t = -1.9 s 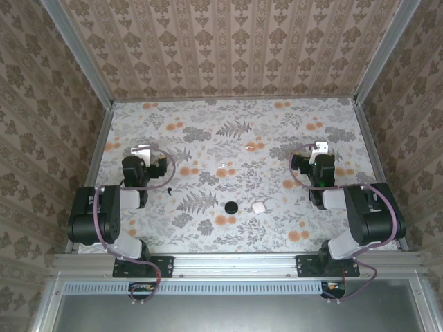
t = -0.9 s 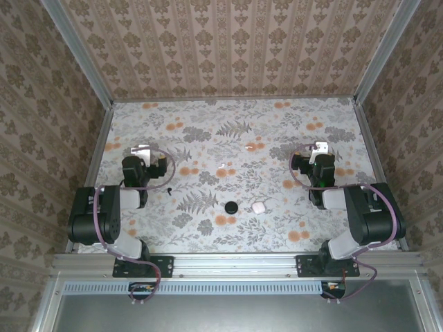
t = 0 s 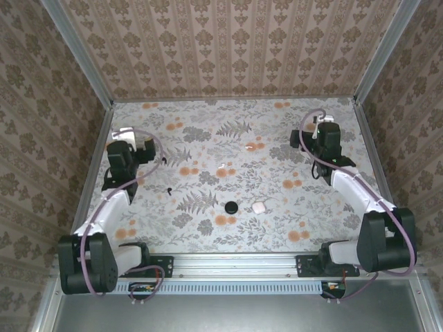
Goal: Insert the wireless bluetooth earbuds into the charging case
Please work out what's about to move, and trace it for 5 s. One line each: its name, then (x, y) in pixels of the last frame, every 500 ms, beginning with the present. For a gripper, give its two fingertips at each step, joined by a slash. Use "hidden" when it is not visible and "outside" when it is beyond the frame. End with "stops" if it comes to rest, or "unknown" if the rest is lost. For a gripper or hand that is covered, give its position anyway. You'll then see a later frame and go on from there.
white charging case: (258, 207) (258, 207) hidden hidden hidden hidden (254, 182) (249, 176) (243, 168) (237, 160) (233, 173)
robot's left gripper: (121, 144)/(147, 141) (178, 167)/(196, 171) (207, 190)/(223, 198) (203, 186)/(219, 193) (204, 180)/(220, 186) (209, 175)/(224, 182) (226, 178)/(238, 189) (246, 174)/(256, 183) (250, 170)/(253, 172) (236, 162)/(238, 164) (230, 176)/(230, 180)
robot's right gripper: (297, 134)/(321, 137) (259, 190)/(281, 189) (255, 216)/(275, 213) (246, 210)/(263, 206) (255, 210)/(264, 209) (251, 200)/(260, 201) (249, 179)/(256, 183) (248, 170)/(254, 176) (247, 166)/(252, 173) (263, 146)/(272, 150) (246, 169)/(252, 162)

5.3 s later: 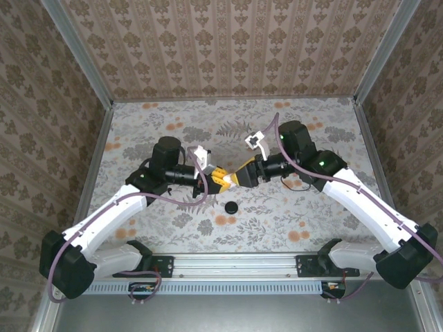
white charging case: (230, 180) (228, 176) (228, 174) (230, 168) (233, 161) (233, 158) (233, 158) (232, 159) (232, 160) (231, 160) (225, 159)
robot's left gripper: (229, 180)/(229, 184) (229, 177)/(229, 181) (230, 173)/(230, 178) (226, 162)/(230, 180) (229, 162)/(233, 176) (233, 160)/(235, 167) (231, 155)/(235, 167) (232, 159)/(234, 164) (231, 155)/(235, 167) (232, 160)/(233, 164) (225, 158)/(226, 162)
robot's right gripper: (232, 178)/(239, 171) (227, 174)/(237, 174) (224, 170)/(231, 173) (225, 167)/(230, 172) (230, 154)/(233, 161) (231, 151)/(233, 158) (230, 152)/(232, 158) (230, 152)/(232, 159) (228, 155)/(230, 161) (228, 155)/(231, 161) (236, 156)/(242, 158)

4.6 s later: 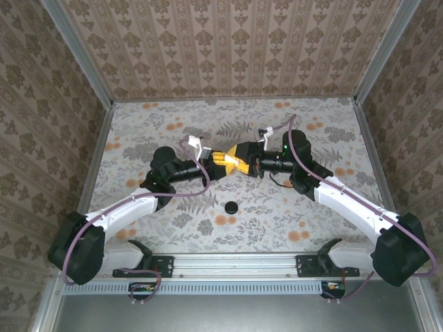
white charging case: (230, 160) (224, 159) (223, 161) (217, 161) (211, 161) (197, 167) (195, 173) (194, 173) (194, 174) (197, 175) (201, 177)
robot's left gripper: (232, 160)/(233, 164) (225, 160)/(226, 163) (224, 163)/(225, 166) (224, 167)/(225, 170) (212, 165)/(213, 167) (197, 170)/(199, 173) (194, 177)/(197, 179) (194, 178)/(196, 180) (194, 178)/(196, 180) (196, 179)/(198, 182) (201, 181)/(203, 184)
robot's right gripper: (229, 154)/(231, 162) (234, 159)/(240, 160) (227, 162)/(234, 162) (230, 153)/(238, 155) (242, 151)/(250, 153) (226, 165)/(236, 167) (222, 167)/(229, 167) (219, 163)/(227, 163) (221, 166)/(226, 166) (224, 168)/(227, 168) (230, 166)/(232, 166)

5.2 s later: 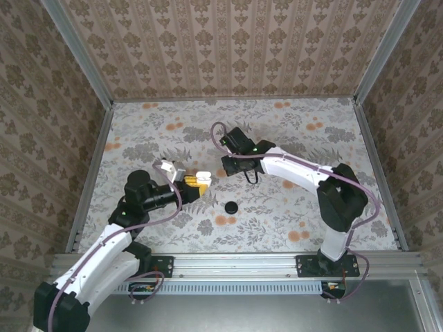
white charging case: (204, 178) (208, 179) hidden hidden hidden hidden hidden hidden hidden (212, 170) hidden
robot's left gripper: (204, 182)/(205, 185) (208, 183)/(209, 186) (214, 182)/(215, 185) (215, 177)/(217, 180) stops
robot's right gripper: (229, 165)/(230, 164) (231, 159)/(232, 159) (225, 160)/(226, 159) (219, 165)/(220, 164) (215, 167)/(216, 166) (214, 169)/(215, 168) (214, 173)/(216, 170) (213, 175)/(217, 169) (206, 178)/(213, 168) (212, 165)/(221, 156) (210, 169)/(219, 164)

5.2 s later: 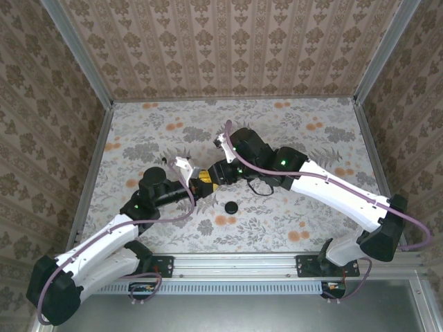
robot's right gripper: (211, 173)/(220, 169) (212, 175)/(220, 171) (211, 176)/(218, 173) (213, 174)/(215, 173) (217, 166)/(220, 165) (220, 164)/(223, 164) (219, 166)/(222, 165) (216, 170)/(219, 170) (215, 172)/(217, 172) stops

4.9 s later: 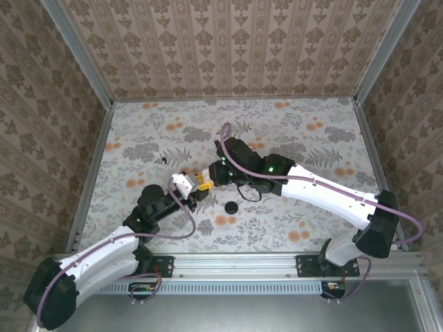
white earbud: (248, 147) (248, 147) (248, 147) (248, 147) hidden hidden hidden (248, 147) (249, 148) (253, 153) (259, 167)
robot's right gripper: (212, 171)/(215, 170) (211, 173)/(214, 172) (210, 174)/(214, 173) (208, 174)/(217, 173) (223, 156)/(234, 155) (240, 151)/(250, 150) (234, 141)/(242, 139) (237, 142)/(245, 140) (241, 148)/(249, 146) (246, 151)/(249, 150) (256, 172)/(258, 172)

